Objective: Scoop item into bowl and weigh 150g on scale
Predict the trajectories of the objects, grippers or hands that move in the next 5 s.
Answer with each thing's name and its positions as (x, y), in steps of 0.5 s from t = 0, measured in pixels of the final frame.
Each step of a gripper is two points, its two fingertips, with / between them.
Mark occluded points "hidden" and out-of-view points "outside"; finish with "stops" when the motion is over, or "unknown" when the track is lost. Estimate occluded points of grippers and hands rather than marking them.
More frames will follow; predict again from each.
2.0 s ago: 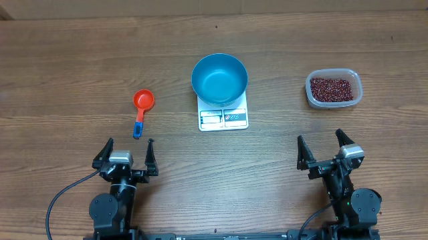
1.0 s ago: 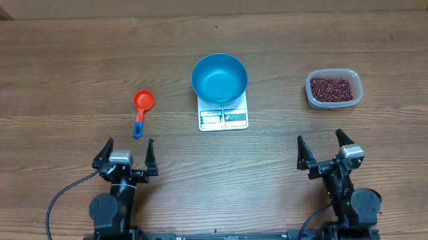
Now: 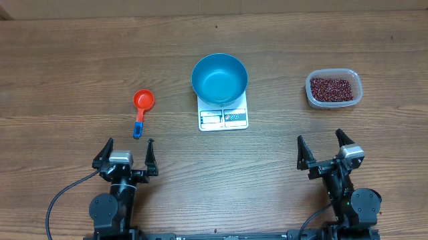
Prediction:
robot's left gripper: (113, 139)/(149, 141) (113, 139)/(149, 141) (113, 139)/(149, 141) (114, 139)/(151, 141) (107, 131)/(146, 135) (104, 106)/(142, 108) (110, 87)/(145, 92) (111, 90)/(142, 95) (111, 93)/(140, 97) (116, 97)/(143, 101) (115, 93)/(143, 97)

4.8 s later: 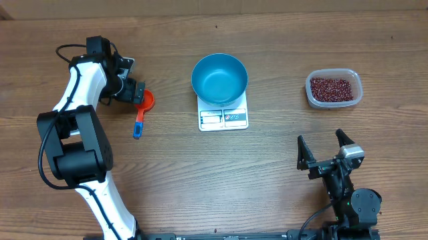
red scoop with blue handle: (142, 109) (142, 109) (142, 109) (142, 109) (142, 108) (138, 107) (138, 110) (135, 93) (134, 86) (136, 88) (139, 90)
robot's left gripper: (115, 94)/(143, 98) (116, 95)/(144, 99) (118, 95)/(146, 100) (119, 95)/(147, 100) (120, 95)/(146, 100) (134, 97)/(134, 97) (133, 99)/(133, 99) (125, 83)/(126, 83) (121, 81)/(122, 81) (123, 85)/(123, 85) (125, 90)/(125, 90)

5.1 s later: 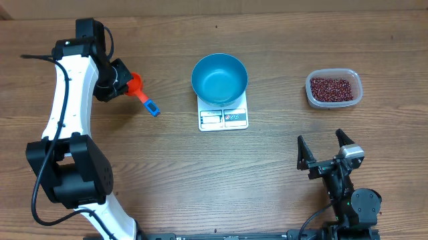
red scoop with blue handle: (139, 91) (140, 92) (143, 93) (151, 94) (156, 95) (167, 97) (187, 101) (196, 102) (203, 103) (210, 103) (211, 100)
robot's left gripper: (125, 91)/(125, 91) (125, 93)/(125, 92) (129, 92)/(129, 92) (138, 92)/(138, 92) (139, 92)/(140, 92) (152, 98)/(152, 98) (171, 99)/(171, 99) (179, 99)/(179, 99) (186, 100)/(186, 100) (193, 102)/(193, 102) (195, 99)/(195, 99)

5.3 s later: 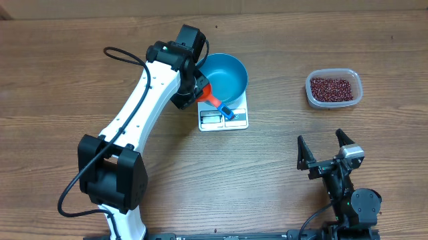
red scoop with blue handle: (211, 99) (217, 100) (226, 103) (237, 107) (243, 106) (245, 104) (252, 103) (261, 101) (265, 100) (269, 101) (275, 103)
robot's left gripper: (193, 98)/(194, 98) (198, 97)/(198, 97) (206, 98)/(206, 98) (219, 99)/(219, 99) (225, 100)/(225, 99) (226, 97)/(227, 97) (234, 101)/(234, 100) (245, 102)/(245, 102) (248, 104)/(249, 103) (256, 108)/(256, 107) (258, 108)/(258, 108)
robot's right gripper: (301, 137)/(336, 130) (301, 137)/(336, 130) (301, 137)/(336, 130) (301, 137)/(336, 130) (301, 136)/(332, 130) (311, 135)/(341, 134) (292, 103)/(312, 111) (276, 102)/(289, 117) (274, 101)/(285, 112) (276, 103)/(282, 108) (280, 108)/(280, 108)

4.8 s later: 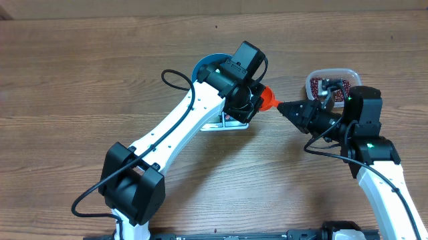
red scoop with blue handle: (274, 103) (276, 104) (293, 109) (310, 115) (318, 116) (326, 117) (334, 118) (333, 119) stops
robot's left gripper: (258, 108)/(258, 108) (249, 122)/(267, 93) (247, 108)/(273, 86) (235, 88)/(271, 85) (251, 87)/(251, 87) (244, 82)/(245, 82) (246, 102)/(246, 103) (241, 112)/(241, 112) (237, 113)/(237, 114) (234, 113)/(234, 114) (228, 114)/(228, 114)
robot's right gripper: (279, 107)/(280, 108) (280, 108)/(280, 108) (289, 116)/(289, 116) (312, 120)/(312, 120) (333, 125)/(333, 125) (334, 126)/(334, 126) (335, 126)/(335, 126) (334, 126)/(334, 126) stops

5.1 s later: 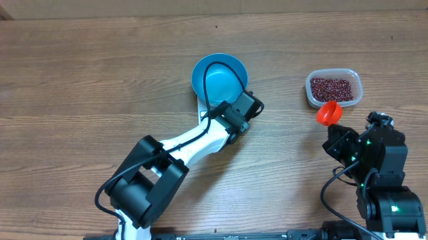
robot's left gripper: (228, 115)/(228, 115) (227, 116)/(227, 116) (226, 117)/(226, 117) (227, 117)/(227, 117) (228, 117)/(228, 117) (228, 117)/(228, 117) (225, 116)/(225, 116) (226, 115)/(226, 115) (225, 115)/(225, 115) (230, 120)/(230, 120) (195, 94)/(225, 112)

